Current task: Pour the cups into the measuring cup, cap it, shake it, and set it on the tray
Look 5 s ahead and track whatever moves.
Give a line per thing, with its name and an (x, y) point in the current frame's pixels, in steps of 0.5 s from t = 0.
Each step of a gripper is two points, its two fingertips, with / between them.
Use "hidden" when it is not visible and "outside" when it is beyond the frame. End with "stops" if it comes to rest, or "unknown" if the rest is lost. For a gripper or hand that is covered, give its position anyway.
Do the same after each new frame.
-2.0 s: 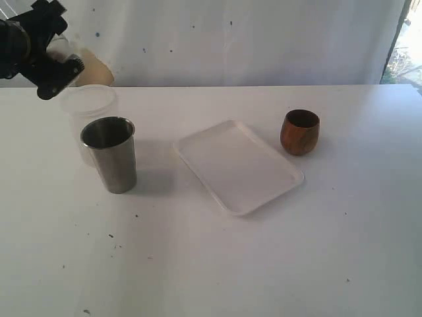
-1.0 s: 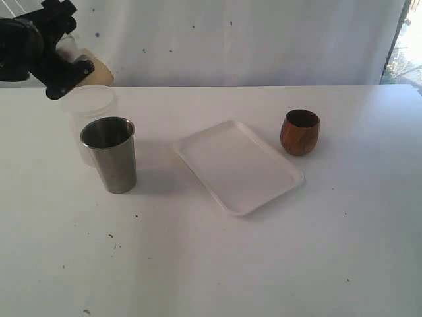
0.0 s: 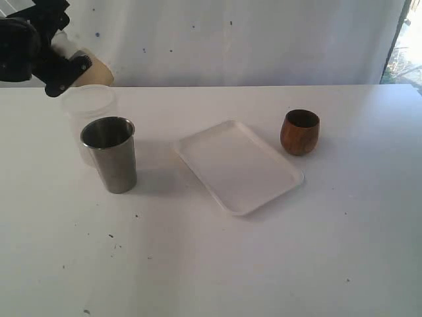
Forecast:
clear shaker measuring cup with brown pieces: (55, 47) (46, 46) (36, 45) (42, 33) (131, 31) (230, 84) (249, 108) (248, 122) (247, 134) stops
robot's left gripper: (57, 7)/(23, 43) (57, 7)/(23, 43) (49, 35)/(65, 83) (18, 9)/outside outside (247, 62)/(274, 98) (264, 64)/(305, 88) (257, 103)/(294, 124) (253, 105)/(297, 131) (261, 72)/(308, 99) (240, 41)/(263, 50)

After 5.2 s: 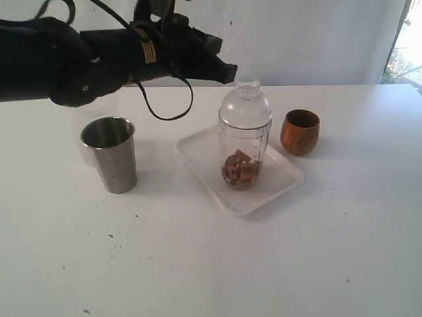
robot's left gripper: (230, 38)/(231, 39) outside (59, 5)/(60, 5) outside stops

